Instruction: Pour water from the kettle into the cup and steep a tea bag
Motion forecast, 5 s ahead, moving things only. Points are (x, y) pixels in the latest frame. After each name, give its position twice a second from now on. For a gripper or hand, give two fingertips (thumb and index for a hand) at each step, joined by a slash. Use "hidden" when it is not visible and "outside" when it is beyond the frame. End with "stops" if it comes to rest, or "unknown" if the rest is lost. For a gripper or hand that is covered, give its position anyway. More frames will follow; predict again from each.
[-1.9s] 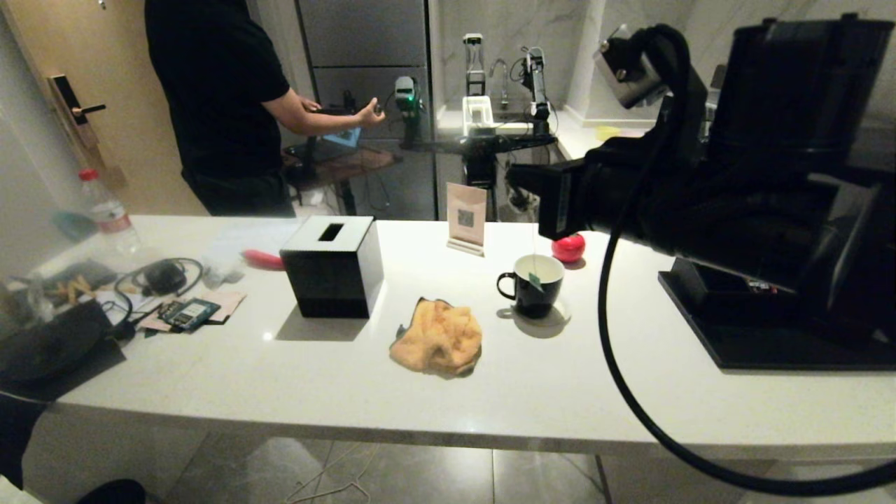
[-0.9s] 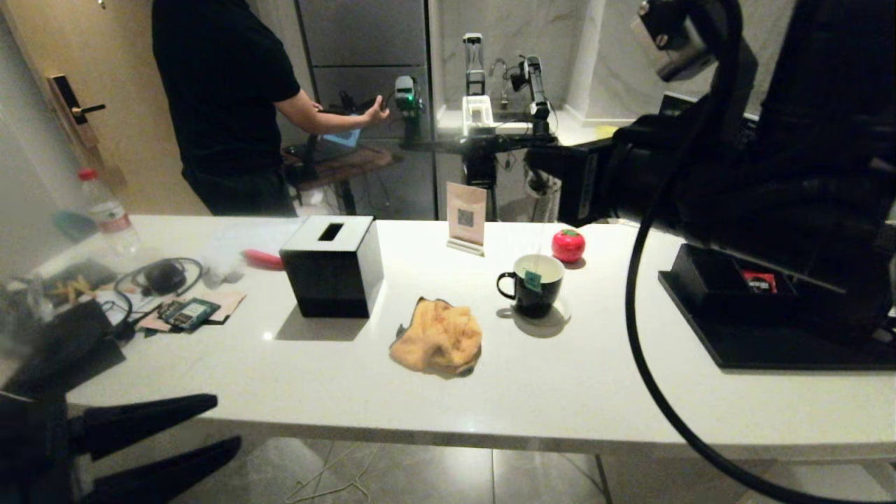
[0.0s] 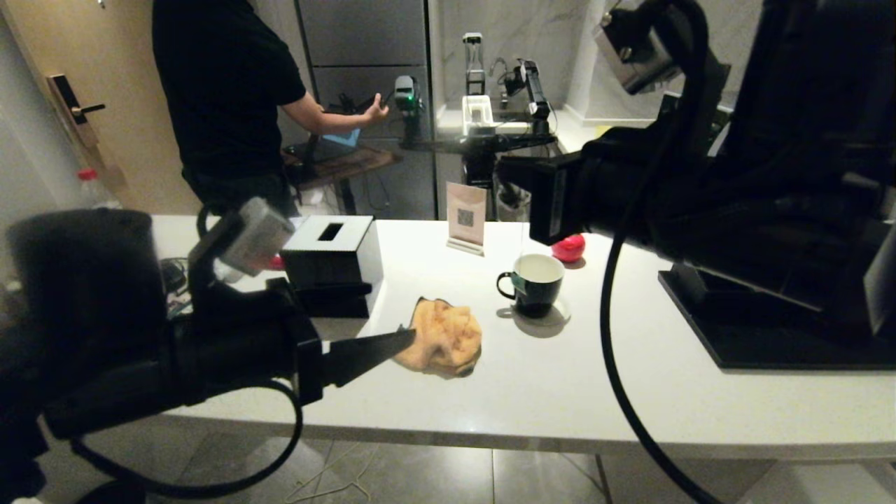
tea bag: (510, 193) (491, 207) (476, 216) (463, 225) (456, 237) (459, 243) (460, 247) (471, 268) (482, 298) (479, 308) (476, 318)
hand on the right: (378, 94)/(388, 108) (377, 94)/(387, 107) (370, 82)/(382, 94) (348, 76)/(363, 83) (315, 79)/(330, 80) (296, 95)/(309, 95) (299, 108)/(310, 110) (304, 117)/(314, 124) (309, 122)/(319, 132) (305, 132)/(315, 142) (301, 143)/(311, 153)
hand on the left: (315, 109)/(323, 109) outside (308, 105)/(315, 102) outside outside outside (260, 143)/(266, 148) (267, 150)/(262, 158) (267, 151)/(263, 160) outside outside
robot's left gripper: (369, 292)/(418, 333) (435, 275)/(488, 317) (466, 289)/(521, 334) (466, 289)/(522, 334) (473, 278)/(527, 320) (497, 295)/(498, 296) (495, 297)/(497, 298) (495, 292)/(496, 293) (495, 292)/(496, 293) (493, 295)/(494, 297) (487, 285)/(489, 286)
robot's right gripper: (503, 162)/(505, 162) (484, 179)/(486, 178) (464, 188)/(466, 187) (455, 194)/(458, 194) (446, 205)/(449, 204) (450, 211)/(452, 210) (450, 215)/(452, 214) (465, 239)/(467, 238) (478, 270)/(480, 269) (486, 273)/(488, 272) (499, 279)/(501, 278)

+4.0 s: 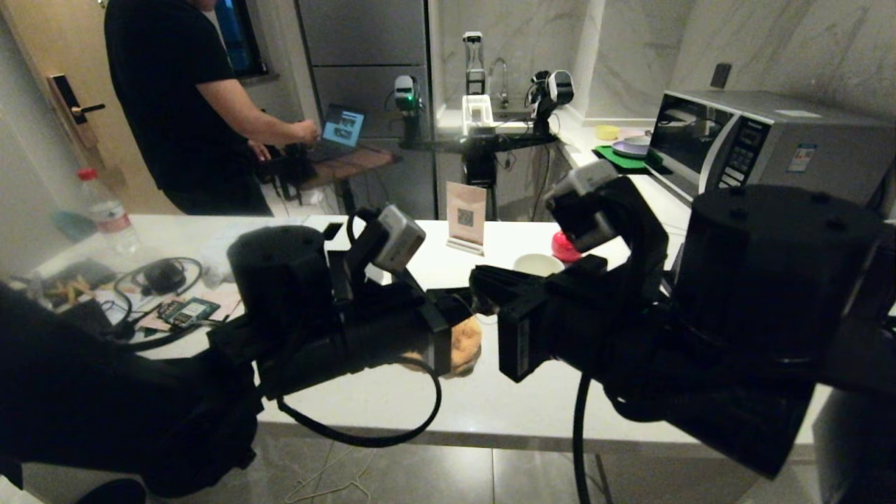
tea bag: (482, 298) (479, 308) (476, 318) (469, 326) (466, 326) (468, 327) (458, 362) (436, 340) (431, 352) (429, 363) (425, 368)
hand on the right: (309, 122)/(319, 132) (305, 132)/(315, 142) (301, 143)/(311, 153) (305, 140)/(315, 148) (310, 129)/(319, 136) (308, 117)/(319, 120) (330, 96)/(343, 100) (347, 94)/(361, 102) (358, 102)/(372, 114) stops
robot's left gripper: (495, 292)/(496, 293) (493, 295)/(494, 297) (487, 285)/(489, 286) (486, 266)/(487, 267) (479, 252)/(481, 253) (477, 254)/(479, 255) (476, 259)/(477, 260) (474, 259)/(476, 260) (470, 268)/(471, 269) stops
robot's right gripper: (478, 270)/(480, 269) (486, 273)/(488, 272) (499, 279)/(501, 278) (465, 299)/(467, 298) (463, 300)/(465, 299) (464, 300)/(466, 299) (439, 307)/(492, 280) (454, 266)/(529, 235) (573, 212)/(656, 196) (672, 179)/(746, 168) (831, 145)/(834, 145)

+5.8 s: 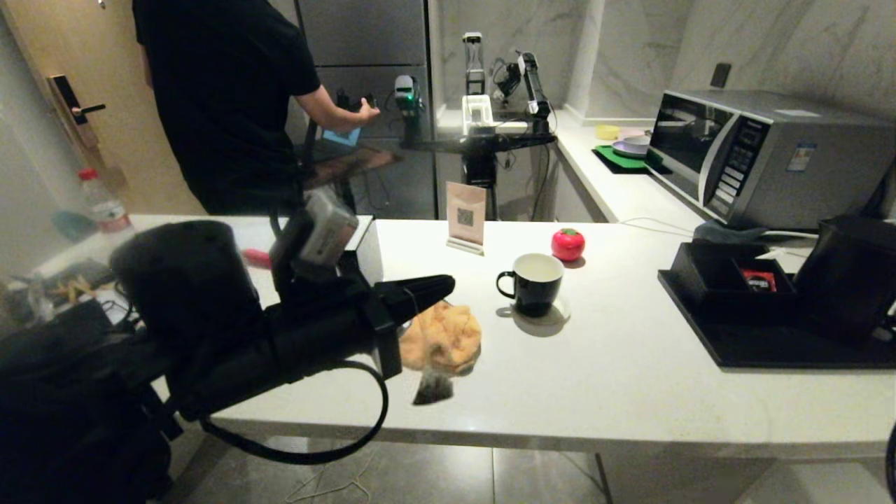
tea bag: (433, 388) (406, 358) (396, 373) (389, 372) (383, 369) (375, 367) (354, 391) (333, 416) (359, 376) (342, 343) (398, 301)
hand on the right: (365, 99)/(378, 111) (367, 99)/(381, 109) (367, 97)/(382, 106) (364, 95)/(379, 104) (360, 94)/(375, 102) (357, 93)/(371, 101) (357, 95)/(366, 105) (357, 98)/(361, 109) (367, 110)/(368, 121) (373, 120)/(375, 130) (375, 125)/(376, 136)
robot's left gripper: (451, 280)/(452, 281) (428, 289)/(430, 290) (425, 292)/(426, 293) (412, 296)/(414, 297) (408, 295)/(409, 296) (386, 299)/(387, 300) (366, 304)/(368, 305) (368, 303)/(370, 304) (368, 292)/(370, 293) (373, 238)/(374, 239) (413, 203)/(415, 203)
robot's right gripper: outside (895, 356)/outside (891, 448)/(893, 447) outside outside stops

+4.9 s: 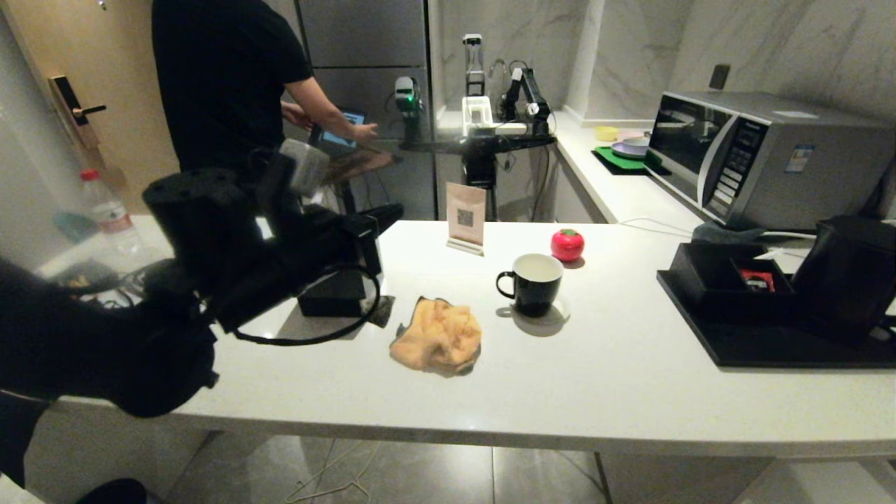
tea bag: (378, 311) (451, 275) (481, 272) (508, 271) (519, 272) (516, 274) (523, 265) (530, 248) (534, 237) (535, 237) (540, 245)
hand on the right: (375, 125)/(377, 136) (373, 126)/(375, 137) (376, 124)/(378, 135) (380, 123)/(382, 133) (379, 115)/(380, 125) (364, 96)/(368, 106) (331, 78)/(342, 85) (307, 78)/(321, 81) (311, 83)/(324, 87) (322, 85)/(332, 93) (331, 84)/(336, 95)
robot's left gripper: (400, 209)/(402, 210) (448, 189)/(450, 189) (498, 170)/(499, 170) (519, 193)/(520, 194) (527, 209)/(529, 209) (535, 210)/(536, 211) (546, 195)/(547, 196) (552, 164)/(554, 165) (553, 143)/(554, 144) (557, 144)/(559, 145) (559, 148)/(560, 148)

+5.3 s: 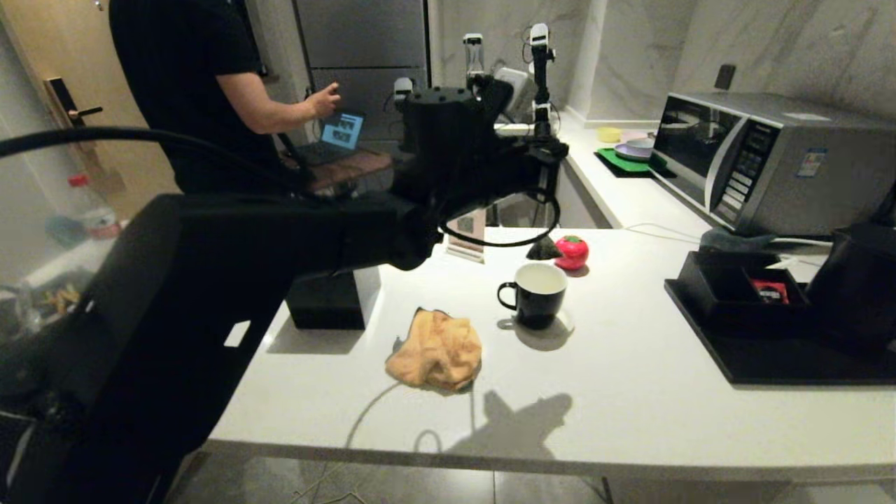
tea bag: (543, 249) (533, 228) (545, 232) (551, 257) (555, 291) (553, 311) (553, 311) (552, 290) (556, 288) (557, 300) (556, 315)
hand on the right: (336, 84)/(339, 97) (341, 103)/(343, 116) (349, 102)/(353, 116) (352, 103)/(357, 117) (355, 105)/(360, 118) (358, 107)/(361, 120) (358, 105)/(361, 117) (350, 92)/(353, 102) (346, 90)/(350, 100) (355, 101)/(358, 110) (368, 115)/(370, 123)
robot's left gripper: (559, 147)/(560, 147) (559, 146)/(561, 147) (567, 163)/(569, 164) (568, 194)/(570, 195) (570, 222)/(571, 223) (571, 242)/(573, 242) (572, 249)/(573, 250) (574, 216)/(576, 217) (577, 209)/(579, 209) (585, 236)/(587, 237) (583, 250)/(584, 251)

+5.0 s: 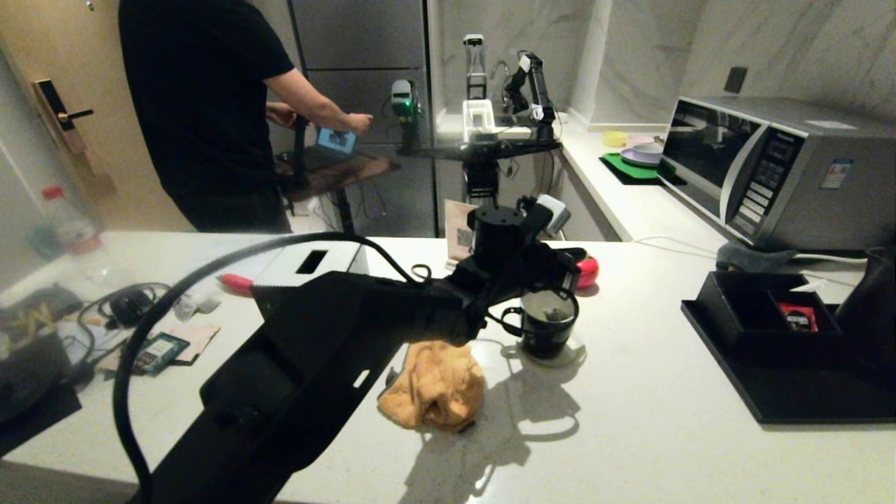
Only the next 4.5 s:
tea bag: (556, 315) (562, 291) (560, 288) (555, 292) (550, 308) (550, 311) (550, 296) (549, 279) (547, 280) (531, 267)
hand on the right: (368, 115)/(370, 123) (367, 111)/(371, 122) (367, 123)/(373, 131) (369, 132)/(376, 138) (373, 136)/(380, 142) (375, 139)/(382, 146) (375, 139)/(382, 146) stops
hand on the left: (294, 113)/(291, 126) (301, 115)/(298, 127) (309, 117)/(305, 131) (317, 120)/(312, 134) (324, 124)/(317, 138) stops
robot's left gripper: (583, 250)/(584, 251) (581, 213)/(582, 213) (577, 195)/(578, 195) (571, 216)/(572, 216) (569, 237)/(571, 238) (570, 250)/(571, 251) (574, 220)/(576, 220) (575, 200)/(576, 201) (571, 203)/(573, 203) (560, 196)/(561, 196)

